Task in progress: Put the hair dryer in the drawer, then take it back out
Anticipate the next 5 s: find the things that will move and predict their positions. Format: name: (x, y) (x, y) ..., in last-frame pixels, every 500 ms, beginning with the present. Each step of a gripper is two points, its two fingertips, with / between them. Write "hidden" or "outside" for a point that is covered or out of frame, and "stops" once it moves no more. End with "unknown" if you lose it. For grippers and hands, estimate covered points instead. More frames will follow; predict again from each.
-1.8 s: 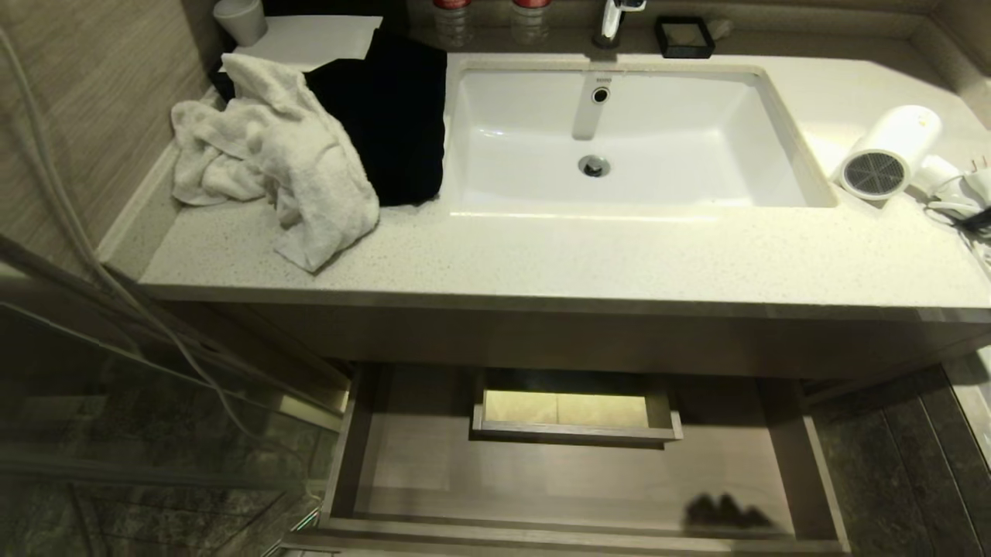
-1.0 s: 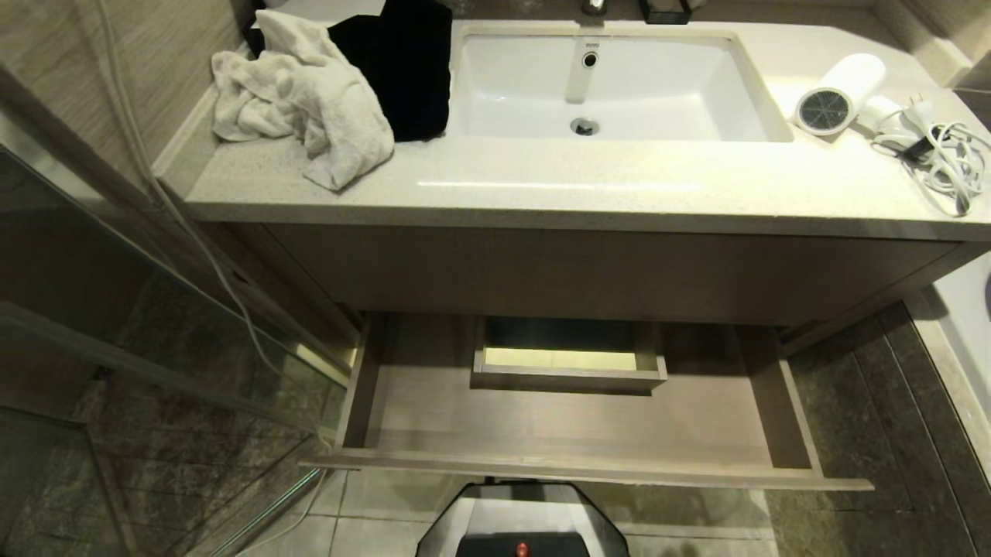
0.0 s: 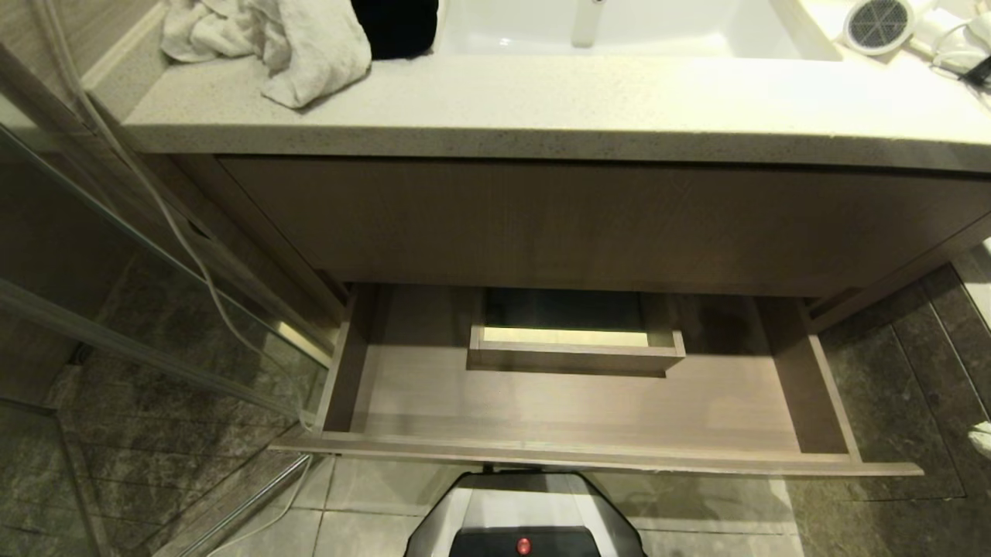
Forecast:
wooden drawer: (582, 378) (594, 378) (600, 394) (607, 411) stops
robot's right gripper: (968, 441)/(970, 439) (963, 466)/(965, 463) (959, 477)/(960, 475) (953, 506)/(954, 503) outside outside outside outside outside outside outside

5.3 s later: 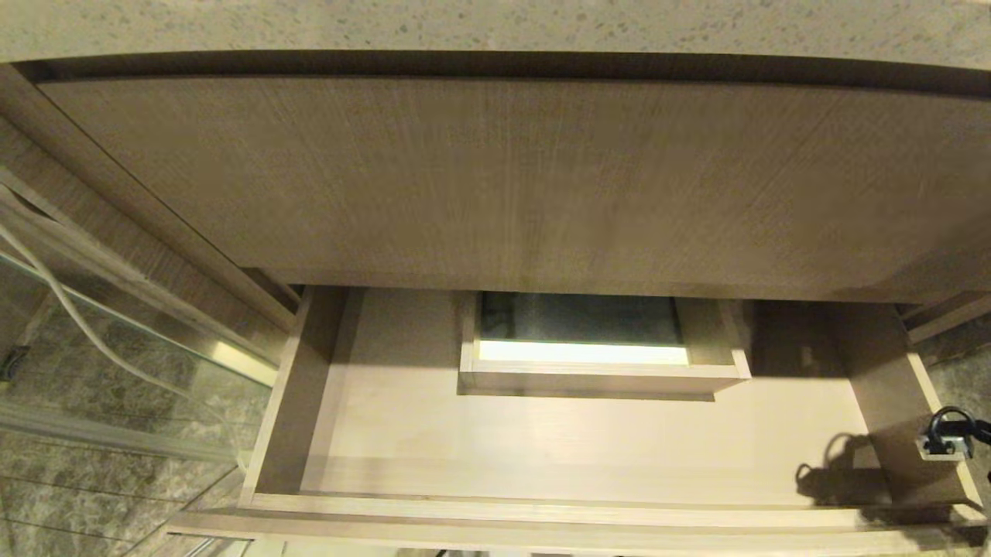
wooden drawer: (610, 415) (609, 370) (607, 340) (607, 327) (607, 326) (607, 331) (607, 337) (607, 339) (606, 326) stops
robot's right gripper: outside (926, 486)/(926, 485) (901, 364)/(902, 363) (938, 415)/(939, 414) (921, 442)/(921, 440) (896, 444)/(896, 442) (866, 417)/(866, 416) (847, 397)/(848, 395) (845, 353)/(846, 352) (885, 358)/(886, 357) (924, 388)/(925, 388)

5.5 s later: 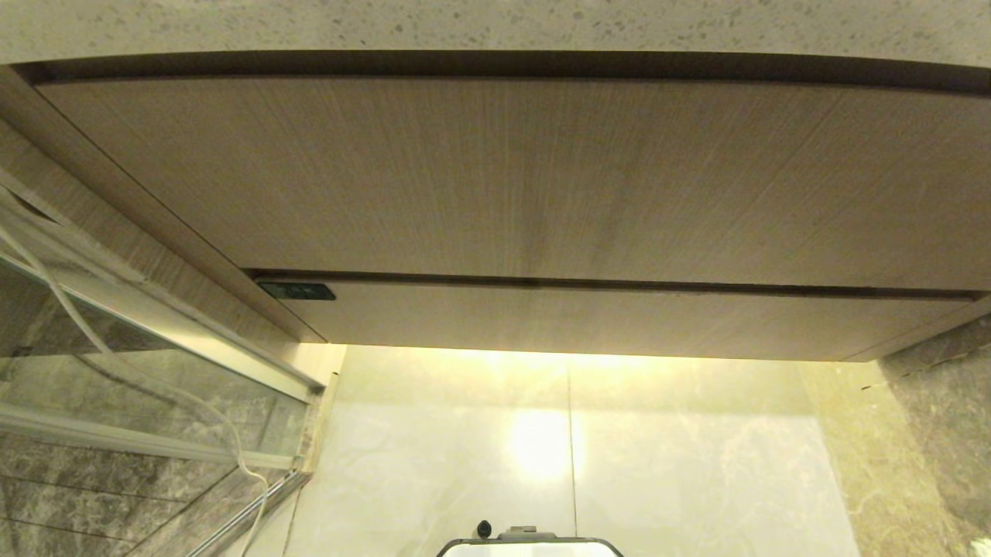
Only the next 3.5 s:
robot's right gripper: (972, 543)/(975, 542) outside stops

